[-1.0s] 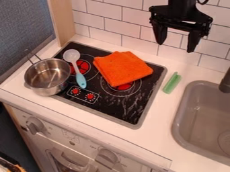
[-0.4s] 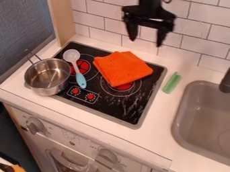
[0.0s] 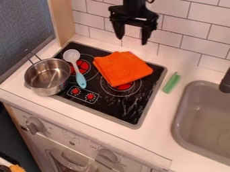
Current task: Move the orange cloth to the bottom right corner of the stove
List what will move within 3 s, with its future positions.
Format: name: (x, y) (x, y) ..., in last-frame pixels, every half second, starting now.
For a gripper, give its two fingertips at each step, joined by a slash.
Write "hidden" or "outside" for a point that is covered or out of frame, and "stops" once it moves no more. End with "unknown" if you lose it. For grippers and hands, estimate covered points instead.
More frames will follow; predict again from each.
orange cloth: (122, 68) (122, 68) (121, 70) (118, 82) (115, 98) (114, 103) (112, 105)
black robot gripper: (120, 39)/(143, 45) (116, 54)/(139, 60) (114, 67)/(135, 74) (112, 82)/(136, 90) (110, 100)/(137, 110) (108, 110)/(135, 124) (109, 104)/(138, 114)

